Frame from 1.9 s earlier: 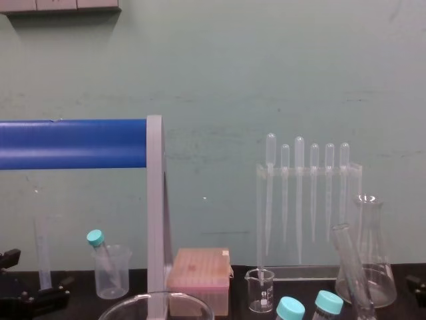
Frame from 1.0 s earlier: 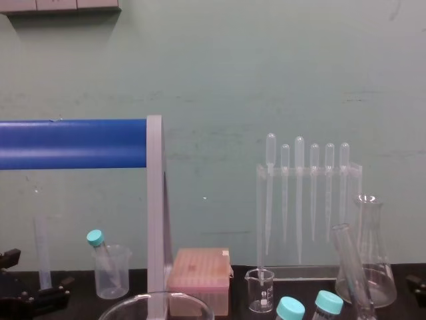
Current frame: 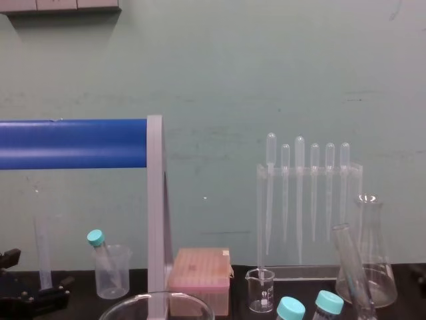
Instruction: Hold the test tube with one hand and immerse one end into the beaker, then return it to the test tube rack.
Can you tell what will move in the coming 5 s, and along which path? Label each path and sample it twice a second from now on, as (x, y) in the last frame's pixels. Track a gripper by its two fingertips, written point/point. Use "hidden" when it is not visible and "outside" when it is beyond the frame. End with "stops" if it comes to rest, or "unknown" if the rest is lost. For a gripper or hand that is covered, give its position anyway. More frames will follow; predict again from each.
glass test tube: (355, 277) (355, 277) (355, 277) (355, 277) (355, 277) (355, 277) (355, 277) (355, 277) (355, 277) (359, 270) (362, 263)
right gripper: (413, 271)/(425, 263) (406, 162)/(420, 155) (363, 160)/(390, 144) (342, 228)/(361, 201) (332, 255)/(352, 227) (324, 271)/(346, 242) (321, 273)/(343, 243) (322, 270)/(342, 243) (328, 263)/(337, 247) (332, 247)/(341, 234) (336, 231)/(345, 221)

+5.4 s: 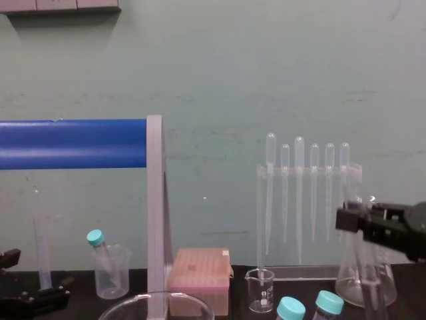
glass test tube: (365, 257) (352, 219) (341, 190) (337, 200) (336, 200) (336, 200) (336, 200) (336, 200) (315, 183) (273, 164) (183, 166)
right gripper: (339, 219)/(348, 211) (333, 166)/(342, 161) (326, 127)/(336, 123) (322, 137)/(331, 134) (322, 137)/(331, 134) (322, 137)/(331, 134) (322, 137)/(331, 134) (322, 137)/(331, 134) (301, 119)/(312, 116) (260, 96)/(271, 94) (165, 86)/(177, 84)

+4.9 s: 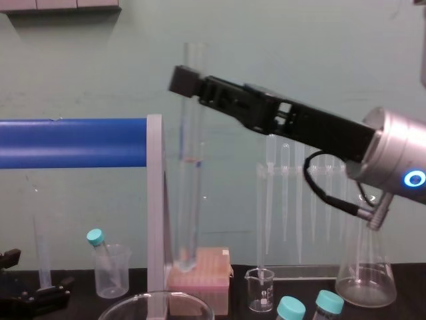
glass test tube: (191, 157) (152, 199) (146, 227) (141, 252) (141, 261) (140, 265) stops
right gripper: (174, 79)/(186, 77) (129, 115)/(140, 113) (119, 164)/(129, 159) (111, 208)/(121, 201) (110, 228)/(120, 219) (111, 238)/(120, 228) stops

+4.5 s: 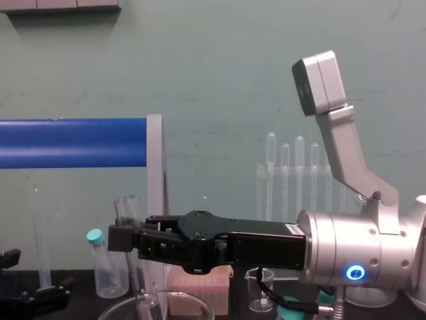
glass test tube: (140, 265) (140, 265) (140, 265) (140, 265) (140, 265) (140, 265) (140, 265) (140, 265) (140, 265) (146, 236) (152, 199)
right gripper: (112, 238)/(120, 229) (112, 238)/(120, 229) (112, 238)/(120, 229) (112, 238)/(120, 229) (112, 238)/(120, 229) (112, 238)/(120, 229) (112, 238)/(120, 229) (112, 238)/(120, 229) (112, 238)/(120, 229) (119, 185)/(128, 178) (128, 119)/(137, 115)

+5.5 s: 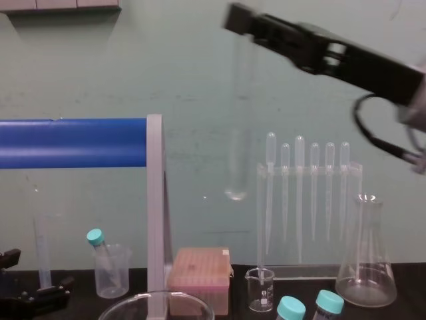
glass test tube: (242, 95) (354, 135) (387, 209) (377, 235) (367, 255) (355, 267) (351, 272) (351, 273) (353, 276) stops
right gripper: (228, 16)/(240, 16) (340, 57)/(349, 57) (365, 136)/(374, 135) (353, 173)/(362, 169) (341, 212)/(349, 207) (330, 238)/(338, 232) (325, 247)/(335, 239) (323, 247)/(336, 238) (318, 236)/(337, 222) (340, 176)/(366, 161) (384, 173)/(418, 167)

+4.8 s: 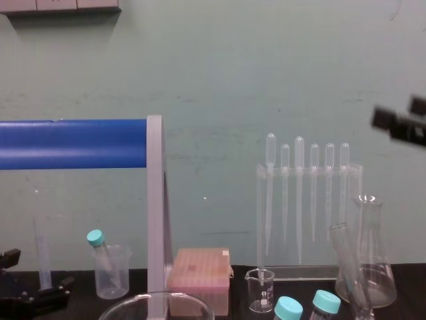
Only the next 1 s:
right gripper: (375, 117)/(413, 105) (398, 257)/(425, 260) (399, 251)/(425, 255)

